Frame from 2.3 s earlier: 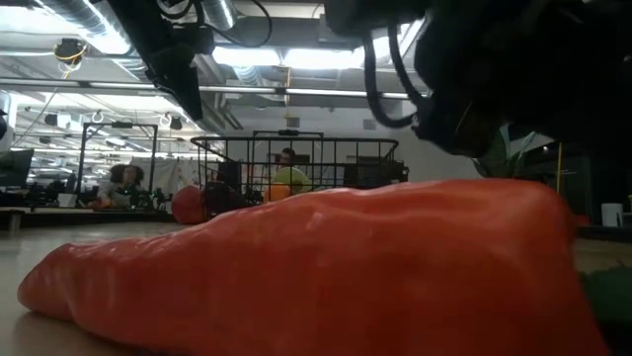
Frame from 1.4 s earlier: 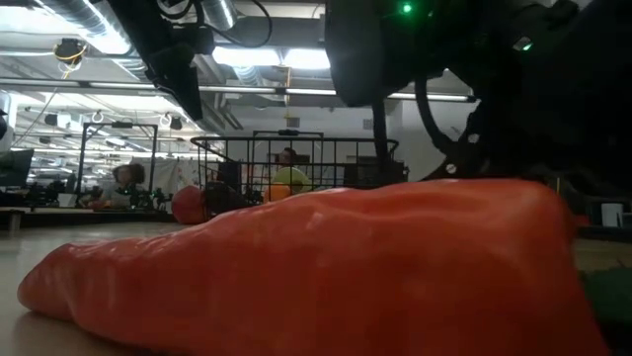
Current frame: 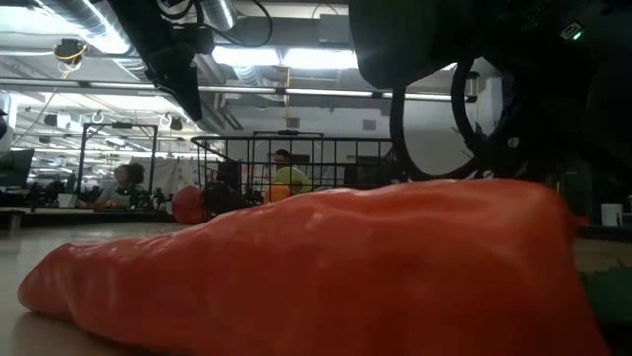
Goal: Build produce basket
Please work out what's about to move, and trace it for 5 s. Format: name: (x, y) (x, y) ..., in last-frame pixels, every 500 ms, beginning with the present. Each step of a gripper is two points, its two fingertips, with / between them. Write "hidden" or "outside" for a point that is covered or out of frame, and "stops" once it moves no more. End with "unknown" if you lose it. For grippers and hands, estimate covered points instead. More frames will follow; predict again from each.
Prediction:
yellow pear-shaped fruit: hidden hidden (375, 121) (321, 76) (356, 183) stops
robot's left gripper: (198, 117)/(199, 117) (198, 117)/(199, 117) (196, 118)/(197, 118) (193, 119)/(194, 120) (193, 119)/(194, 120) (193, 119)/(194, 119) (195, 118)/(197, 116) (163, 17)/outside outside outside outside
robot's right gripper: outside outside (363, 76)/(363, 76) (327, 36)/(327, 36) (332, 88)/(346, 86) (311, 63)/(326, 63) outside outside outside outside/(496, 40) outside/(590, 213)

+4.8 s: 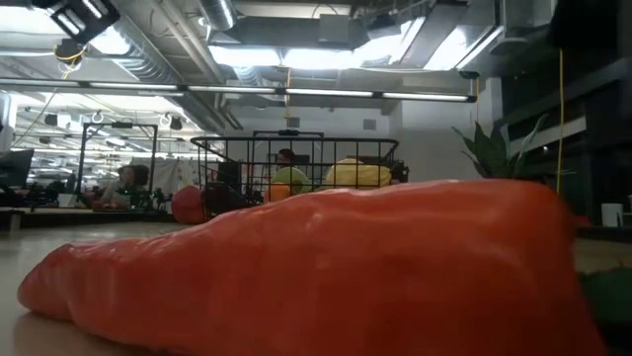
carrot with green leaves: (355, 272) (355, 272) (360, 265) (293, 265) (280, 247) (257, 244) (220, 190) (217, 130) (223, 73) (229, 16) (246, 34)
robot's left gripper: outside outside outside (52, 1)/outside (56, 3)/outside (63, 9)/outside (66, 10)/outside stops
robot's right gripper: outside/(574, 119) outside/(604, 247) outside outside (374, 284)/(393, 271) (337, 270)/(355, 264) (307, 167)/(307, 167) outside outside outside outside

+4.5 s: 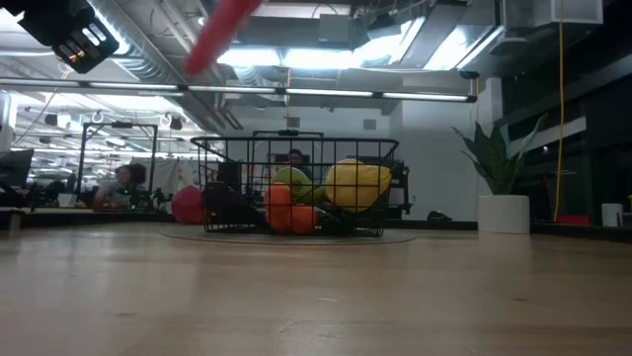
carrot with green leaves: (229, 16) (246, 34) (263, 53) (275, 125) (274, 182) stops
robot's left gripper: (67, 13)/outside (67, 13)/outside (67, 13)/outside (71, 14)/outside (74, 15)/outside (81, 18)/outside (37, 14)/outside outside outside outside outside
robot's right gripper: outside outside outside (285, 13)/(291, 16) (278, 19)/(290, 26) (277, 17)/(288, 27) outside outside outside outside outside

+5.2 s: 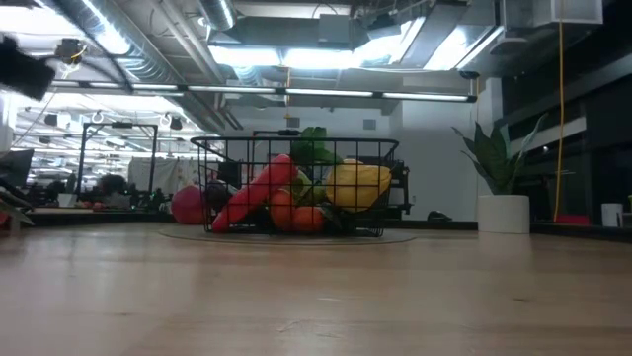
tangerine cluster with leaves: (1, 216) (1, 216) (1, 216) (1, 216) (2, 215) (8, 213) (13, 211) (43, 189) (172, 89) (231, 124) hidden
robot's left gripper: outside outside outside outside outside outside outside (10, 156)/(10, 156) (179, 24)/(179, 24) (242, 50)/(242, 49) (245, 57)/(246, 56)

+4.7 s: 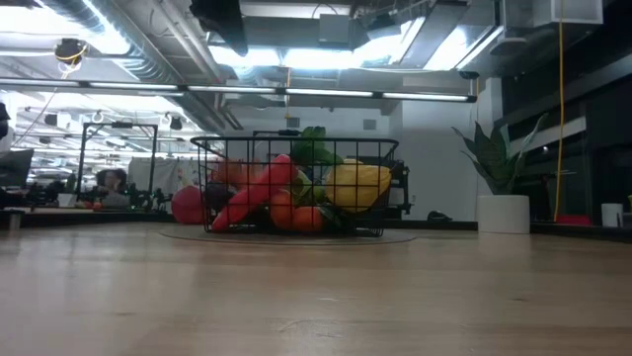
red pomegranate: (192, 205) (192, 205) (192, 205) (178, 204) (155, 203) (132, 202) (96, 200) (75, 197) (91, 194) (96, 191) (185, 196)
robot's left gripper: (245, 55)/(245, 53) (240, 67)/(243, 66) (238, 134)/(244, 131) (203, 174)/(210, 176) (187, 184)/(191, 187) (119, 149)/(122, 144) (122, 82)/(123, 70) (89, 60)/(86, 42) (118, 70)/(96, 46) (107, 65)/(49, 42) (119, 150)/(62, 149)

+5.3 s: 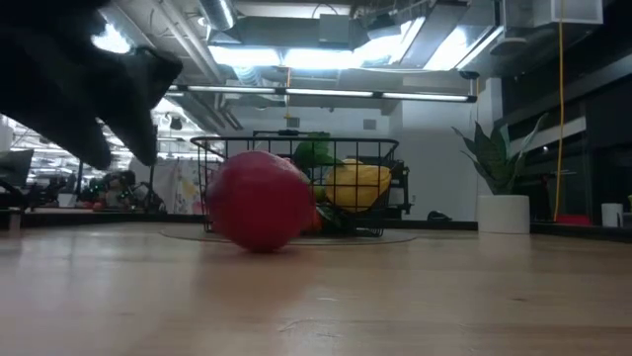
red pomegranate: (261, 201) (288, 204) (282, 204) (280, 204) (289, 205) stops
robot's left gripper: (155, 154)/(118, 160) (162, 175)/(142, 183) (167, 186)/(153, 194) (154, 185)/(139, 194) (148, 141)/(135, 144) (144, 133)/(133, 137) (143, 134)/(131, 138) stops
robot's right gripper: outside outside outside outside/(362, 9) (335, 17)/(356, 27) (334, 16)/(355, 26) (334, 16)/(355, 26) (328, 56)/(347, 61) (326, 141)/(348, 139) (294, 154)/(316, 154) (302, 180)/(326, 178)

